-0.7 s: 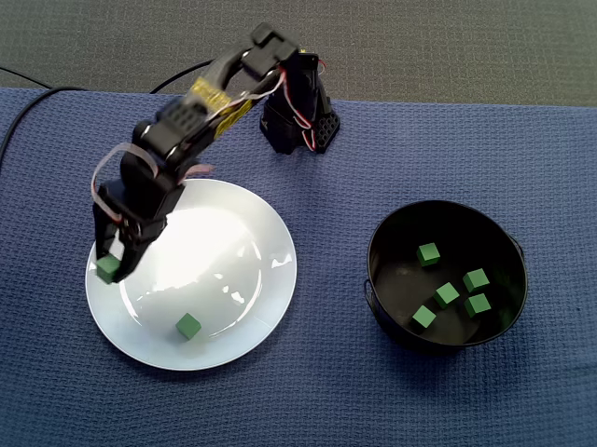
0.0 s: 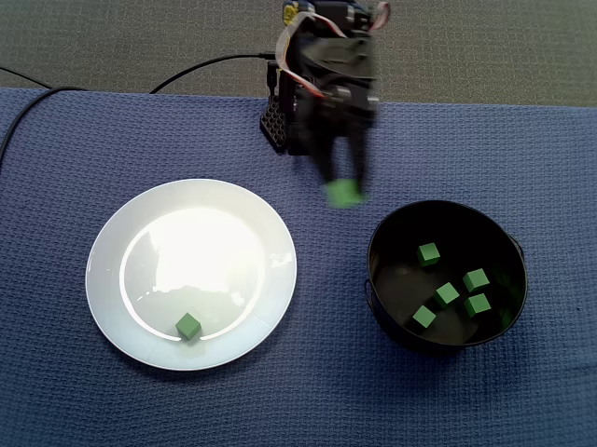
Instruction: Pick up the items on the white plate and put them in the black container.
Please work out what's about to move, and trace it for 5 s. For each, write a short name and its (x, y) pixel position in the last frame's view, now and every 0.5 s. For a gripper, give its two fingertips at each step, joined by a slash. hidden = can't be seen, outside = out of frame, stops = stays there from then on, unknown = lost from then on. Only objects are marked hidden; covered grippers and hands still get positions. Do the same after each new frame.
green cube: (343, 193) (413, 241) (441, 262) (450, 338) stops
green cube: (447, 295) (447, 295) (447, 295) (460, 284) stops
gripper: (320, 202)/(322, 201) (438, 263)/(441, 263) (437, 269)/(441, 268) (423, 267)/(451, 262) (272, 260)/(297, 263) (176, 255)/(165, 278) (188, 283)/(173, 316) (191, 288)/(161, 314) (205, 299)/(177, 321) (202, 304)/(187, 316) (200, 309)/(198, 311)

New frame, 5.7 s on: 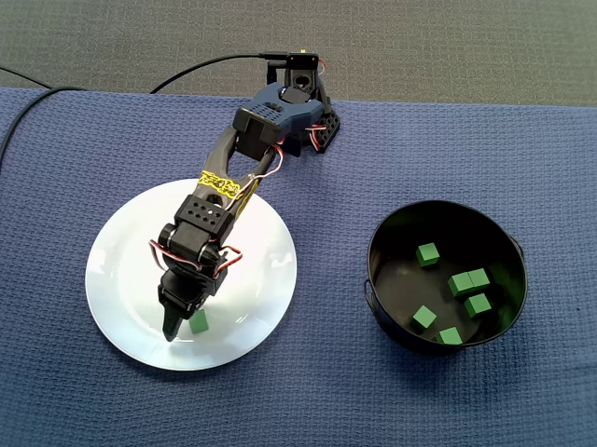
green cube: (198, 321) (199, 321) (199, 322) (195, 318) (179, 300) (199, 270) (351, 214) (413, 234) (406, 250) (399, 266) (399, 266)
gripper: (205, 301)/(183, 321) (199, 304)/(187, 329) (200, 300)/(199, 324) (199, 302)/(199, 316) (193, 305)/(192, 308) (168, 276)/(168, 279) (352, 213)/(356, 213) (403, 248)/(406, 247) (407, 249)/(429, 240) (337, 190)/(353, 188) (299, 198)/(312, 197)

